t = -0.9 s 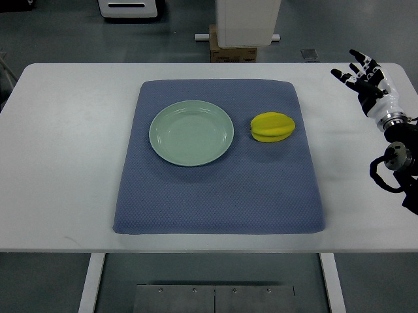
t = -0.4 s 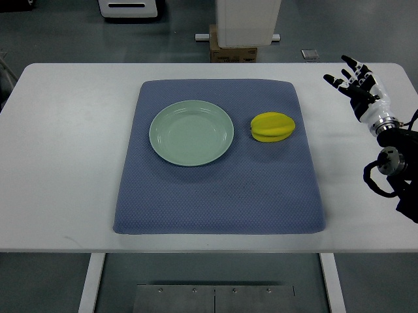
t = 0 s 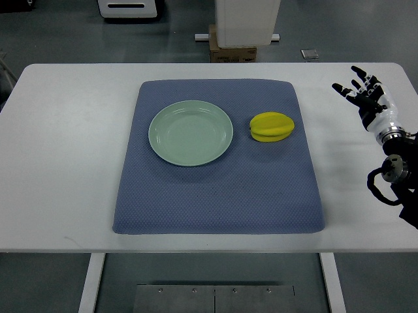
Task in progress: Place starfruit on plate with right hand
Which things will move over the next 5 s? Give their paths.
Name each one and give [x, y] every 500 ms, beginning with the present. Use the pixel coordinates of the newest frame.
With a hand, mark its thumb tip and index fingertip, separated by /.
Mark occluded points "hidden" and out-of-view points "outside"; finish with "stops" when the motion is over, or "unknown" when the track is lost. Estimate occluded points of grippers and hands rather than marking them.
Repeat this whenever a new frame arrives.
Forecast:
black and white robot hand: [333, 85]/[352, 67] [325, 87]/[346, 69] [316, 78]/[336, 60] [291, 78]/[308, 55] [279, 90]/[287, 58] [276, 114]/[273, 78] [273, 139]/[260, 103] [261, 141]/[249, 106] [262, 143]/[251, 108] [265, 145]/[255, 110] [268, 145]/[258, 112]

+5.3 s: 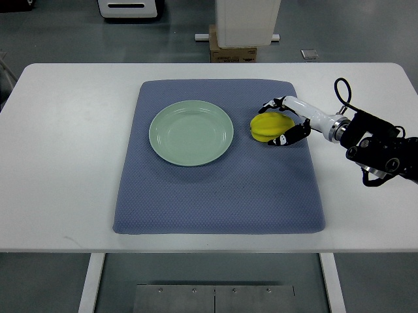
yellow starfruit: [272, 127] [271, 128] [257, 121] [243, 114] [230, 106] [222, 110] [214, 113] [209, 119] [206, 129] stops
black and white robot hand: [268, 143]/[259, 112] [265, 136]/[260, 113] [251, 129]/[246, 105] [238, 122]/[232, 97] [224, 115]/[219, 89] [216, 118]/[211, 93] [209, 121]/[204, 96] [204, 119]/[200, 90] [203, 109]/[201, 71] [225, 95]/[233, 60] [252, 89]/[266, 62]

